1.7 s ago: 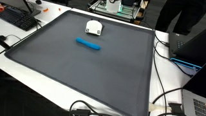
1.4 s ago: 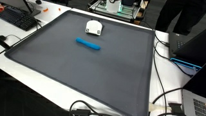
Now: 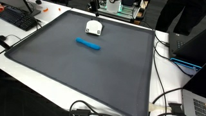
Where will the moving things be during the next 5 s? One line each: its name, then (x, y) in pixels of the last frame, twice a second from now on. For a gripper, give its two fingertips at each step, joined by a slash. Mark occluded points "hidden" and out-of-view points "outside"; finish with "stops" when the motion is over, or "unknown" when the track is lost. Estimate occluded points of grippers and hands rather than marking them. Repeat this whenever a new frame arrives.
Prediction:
white dough cutter: (94, 27) (94, 27) (94, 27) (94, 27) (93, 27) (92, 26) (91, 24) (91, 23) (92, 21) (92, 28) (91, 36)
gripper: (98, 9)/(98, 16) (101, 16)/(99, 24) (98, 21)/(96, 28) (96, 23)/(94, 29) (95, 26)/(94, 28) (94, 27)/(93, 27) (92, 25)/(92, 26) (93, 20)/(93, 21) (94, 20)/(94, 21) (92, 28)/(93, 29) (92, 33)/(93, 34)

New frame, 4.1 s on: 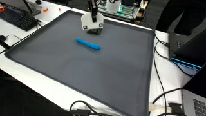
white dough cutter: (92, 21) (92, 29) (91, 36) (92, 38) (94, 40) (94, 42) (93, 44) (92, 45) stops
gripper: (94, 21)/(94, 22) (92, 29)/(93, 30) (92, 34)/(93, 34) (93, 36)/(94, 36) (94, 37)/(96, 37) (94, 39)/(95, 39) (93, 41)/(95, 41) (93, 42)/(94, 43) stops

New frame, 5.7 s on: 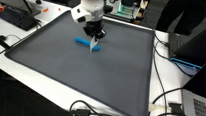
white dough cutter: (94, 43) (96, 42) (96, 40) (94, 39) (91, 38) (89, 38) (89, 39) (89, 40) stops
gripper: (94, 41)/(96, 41) (96, 39)/(97, 40) (97, 37)/(99, 38) (95, 35)/(96, 35) (91, 34)/(92, 34) (89, 35)/(90, 36) (89, 37)/(90, 37) (89, 38)/(90, 38) stops

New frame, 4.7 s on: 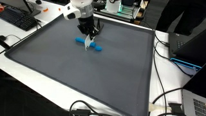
white dough cutter: (89, 41) (90, 41) (91, 40) (90, 39) (87, 38) (86, 37) (85, 39) (86, 40) stops
gripper: (90, 39)/(91, 39) (91, 39)/(92, 39) (92, 38)/(93, 38) (91, 37)/(92, 37) (87, 35)/(89, 35) (86, 35)/(87, 35) (86, 36)/(87, 37) (86, 37)/(87, 38) stops

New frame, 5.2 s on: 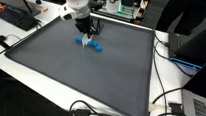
white dough cutter: (87, 40) (86, 39) (82, 37) (80, 36) (80, 37) (81, 37) (81, 38) (81, 38) (82, 38) (82, 38) (82, 34)
gripper: (88, 37)/(89, 38) (86, 36)/(88, 37) (83, 34)/(84, 35) (81, 34)/(82, 34) (80, 34)/(81, 35) (81, 35)/(82, 36) (81, 36)/(82, 36) (82, 36)/(83, 37) (82, 36)/(83, 37) (83, 36)/(84, 36) (82, 33)/(83, 33)

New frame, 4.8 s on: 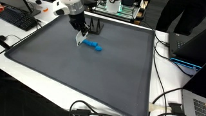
white dough cutter: (82, 37) (82, 29) (87, 22) (90, 19) (92, 22) (93, 24) (93, 25) (92, 26) stops
gripper: (82, 35)/(83, 35) (83, 28)/(84, 28) (88, 21)/(88, 22) (92, 19)/(92, 19) (94, 21)/(94, 22) (94, 24)/(94, 25) (94, 25)/(93, 26) (94, 26)/(94, 26) (94, 26)/(93, 27) (94, 27)/(94, 27) (95, 24)/(93, 28)

